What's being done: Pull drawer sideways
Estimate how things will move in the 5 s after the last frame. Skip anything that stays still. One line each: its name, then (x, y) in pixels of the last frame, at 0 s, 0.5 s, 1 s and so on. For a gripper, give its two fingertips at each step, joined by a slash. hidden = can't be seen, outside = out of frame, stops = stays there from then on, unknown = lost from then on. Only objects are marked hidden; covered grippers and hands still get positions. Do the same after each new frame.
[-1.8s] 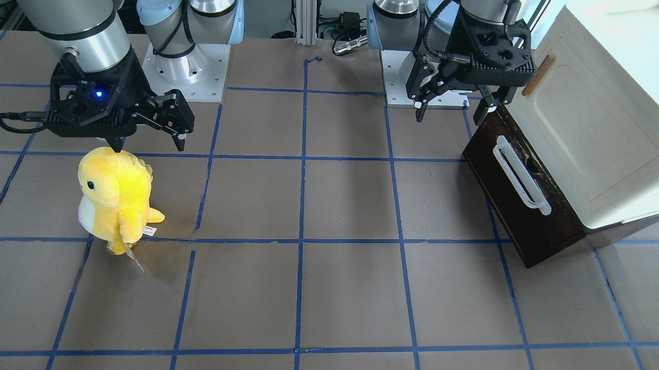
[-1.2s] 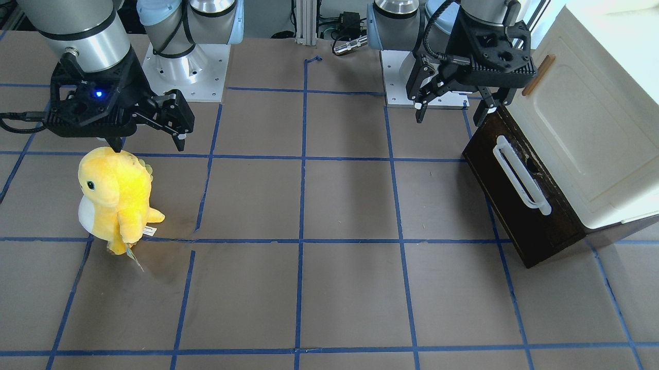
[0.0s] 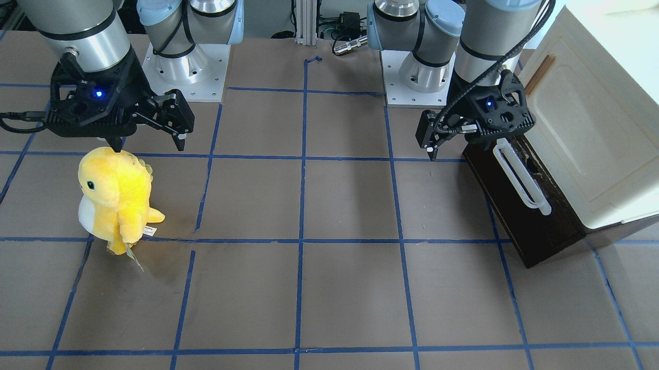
robot's left gripper: (479, 146)/(432, 156) (497, 163)/(454, 181) (508, 169)/(469, 190) (520, 174)/(483, 193) (519, 180)/(485, 196) (523, 180)/(491, 194) (529, 179)/(497, 189) (532, 180)/(501, 189) (533, 180)/(503, 189) (532, 178)/(506, 186) (532, 178)/(511, 184)

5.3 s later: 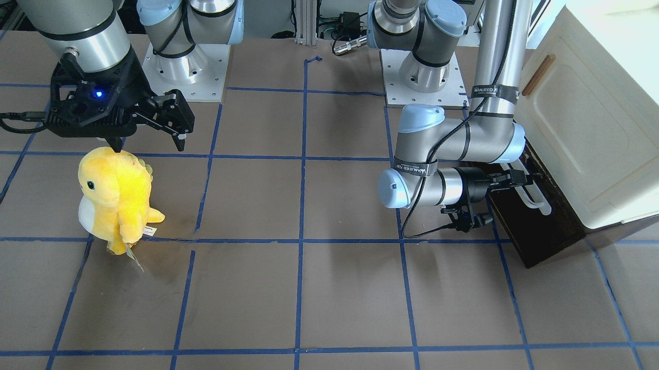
dark brown drawer with white handle: (552, 175) (552, 175) (552, 175) (552, 175) (552, 175) (551, 176) (550, 176) (548, 177) (544, 178) (539, 179) (532, 181)
robot's left gripper: (531, 178)/(514, 183) (529, 179)/(517, 183) (528, 179)/(518, 183) (527, 180)/(519, 183) (526, 181)/(518, 184) (525, 182)/(517, 184) (524, 183)/(516, 185) (521, 186)/(513, 188) (516, 188)/(508, 190) (511, 189)/(503, 192) (503, 193)/(495, 195)

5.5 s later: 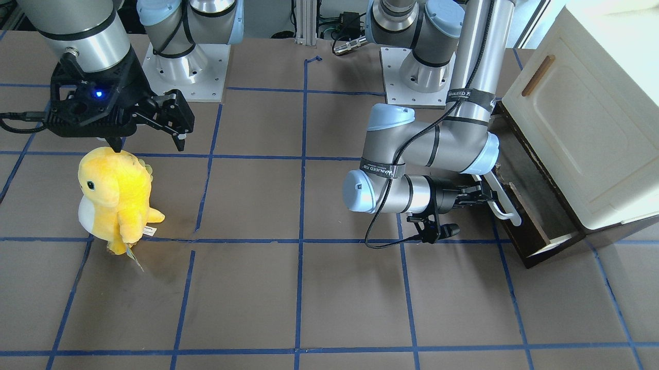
dark brown drawer with white handle: (525, 183) (520, 184) (515, 186) (510, 187) stops
robot's left gripper: (496, 195)/(488, 198) (492, 196)/(484, 198) (487, 198)/(479, 200) (480, 201)/(473, 203) (478, 202)/(471, 204) (484, 199)/(465, 206) (487, 193)/(447, 199) (471, 166)/(421, 166) (466, 121)/(411, 116) (495, 105)/(439, 96) (511, 115)/(453, 106)

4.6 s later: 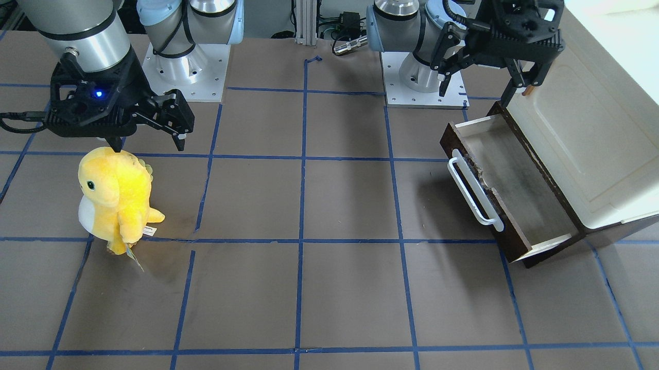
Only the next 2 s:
robot's left gripper: (499, 104)/(443, 96) (511, 115)/(453, 106) stops

